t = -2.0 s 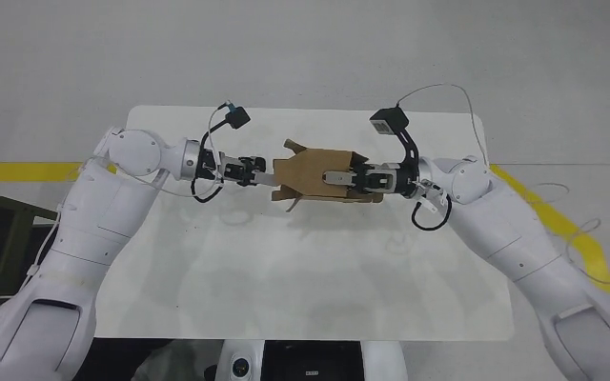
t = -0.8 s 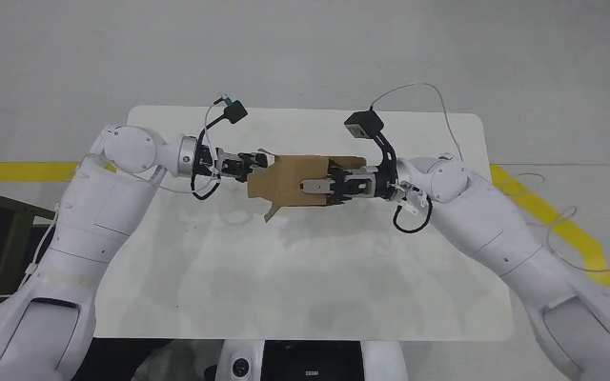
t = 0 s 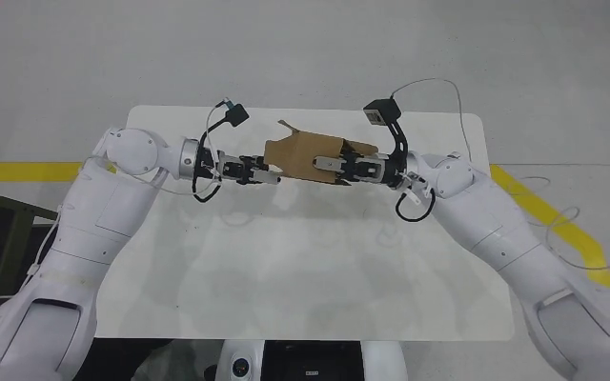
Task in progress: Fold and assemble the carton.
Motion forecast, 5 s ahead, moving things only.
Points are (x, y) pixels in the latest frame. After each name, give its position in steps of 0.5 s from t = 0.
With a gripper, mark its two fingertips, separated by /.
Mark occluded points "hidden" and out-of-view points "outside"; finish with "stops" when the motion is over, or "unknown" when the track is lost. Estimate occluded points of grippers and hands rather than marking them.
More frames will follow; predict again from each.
brown cardboard carton: (315, 157) (307, 168) (304, 170) (313, 181) (304, 194) (303, 187) (302, 184) (319, 175) (315, 170) (308, 173) (307, 172)
robot's left gripper: (266, 171)/(278, 180) (268, 172)/(279, 183) (269, 173)/(280, 185) (257, 159)/(267, 167) (257, 162)/(268, 170) (265, 171)/(276, 180) (264, 170)/(275, 179) (249, 154)/(256, 157) (258, 164)/(272, 173) (255, 166)/(266, 167) (259, 171)/(269, 172)
robot's right gripper: (313, 161)/(313, 161) (303, 172)/(303, 172) (300, 173)/(300, 173) (312, 179)/(312, 179) (301, 200)/(301, 200) (301, 190)/(301, 190) (297, 191)/(296, 191) (317, 177)/(317, 177) (310, 174)/(310, 174) (301, 178)/(301, 178) (298, 177)/(298, 177)

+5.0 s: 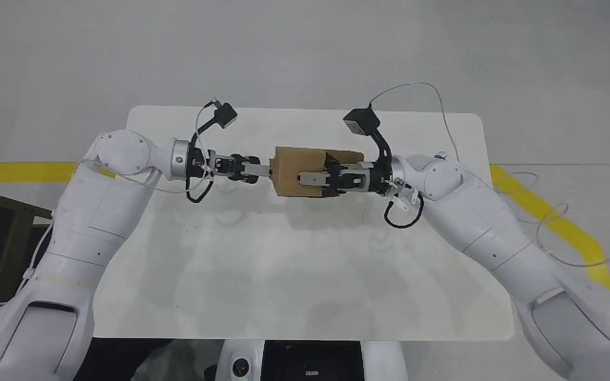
brown cardboard carton: (307, 172) (302, 175) (300, 176) (313, 182) (315, 188) (314, 193) stops
robot's left gripper: (259, 171)/(269, 172) (265, 172)/(273, 173) (268, 174)/(276, 174) (256, 165)/(267, 168) (255, 161)/(268, 176) (252, 160)/(266, 177) (251, 159)/(267, 179) (252, 156)/(270, 189) (258, 154)/(279, 205) (258, 154)/(279, 205) (261, 164)/(278, 222)
robot's right gripper: (298, 177)/(298, 177) (290, 181)/(290, 181) (287, 182)/(287, 182) (300, 187)/(299, 187) (304, 191)/(304, 191) (303, 184)/(307, 190) (314, 182)/(315, 187) (333, 181)/(330, 184) (345, 177)/(333, 184) (345, 177)/(333, 184) (359, 175)/(342, 197)

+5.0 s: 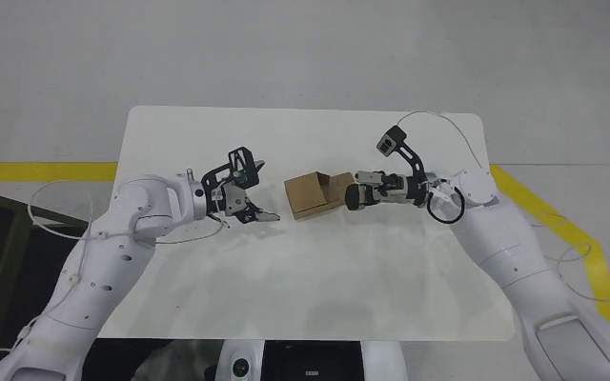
robot's left gripper: (261, 164)/(278, 222) (276, 173)/(291, 230) (281, 167)/(299, 220) (274, 161)/(293, 212) (279, 165)/(296, 216) (287, 164)/(303, 214) stops
robot's right gripper: (359, 175)/(342, 197) (358, 180)/(344, 209) (345, 173)/(338, 202) (342, 174)/(332, 204) (336, 177)/(327, 206) (332, 169)/(321, 199) (316, 166)/(311, 196) (320, 167)/(316, 195) (330, 161)/(325, 189) (309, 167)/(308, 195) (305, 170)/(305, 197)

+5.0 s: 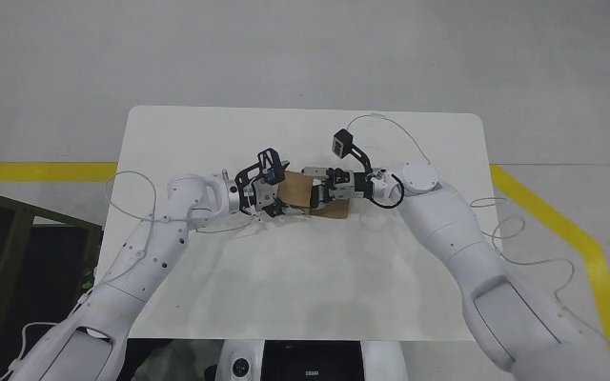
brown cardboard carton: (306, 194) (307, 194) (307, 194) (307, 194) (306, 194) (303, 192) (298, 190) stops
robot's right gripper: (305, 170)/(305, 197) (324, 174)/(323, 200) (350, 175)/(350, 197) (346, 186)/(348, 210) (333, 180)/(335, 203) (327, 182)/(332, 206) (334, 166)/(326, 191) (325, 168)/(317, 195) (313, 173)/(313, 195) (307, 186)/(309, 194) (311, 178)/(310, 188)

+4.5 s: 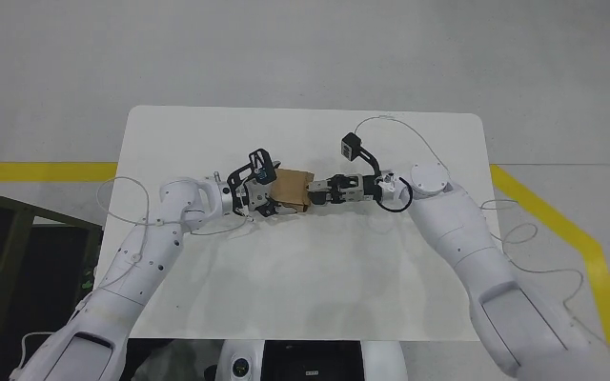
robot's right gripper: (307, 186)/(309, 194) (311, 178)/(310, 188) (345, 180)/(350, 189) (331, 196)/(336, 206) (319, 192)/(322, 202) (327, 183)/(331, 193) (338, 197)/(344, 206) (325, 199)/(334, 211) (319, 190)/(324, 200) (314, 188)/(316, 196) (312, 188)/(314, 193)

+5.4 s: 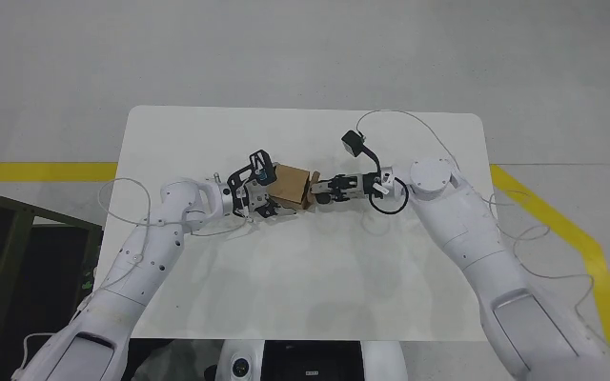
robot's left gripper: (276, 166)/(294, 215) (276, 166)/(294, 215) (276, 166)/(294, 215) (276, 166)/(294, 215) (277, 166)/(295, 215) (277, 166)/(294, 215) (268, 165)/(286, 212) (240, 138)/(267, 184) (210, 109)/(246, 147) (203, 102)/(240, 140) (203, 102)/(240, 140)
robot's right gripper: (310, 188)/(314, 192) (308, 191)/(312, 193) (306, 191)/(310, 192) (306, 192)/(310, 194) (299, 191)/(305, 193) (298, 187)/(306, 191) (313, 184)/(324, 191) (356, 174)/(361, 163) (400, 148)/(424, 121) (411, 138)/(444, 109) (411, 138)/(444, 109)

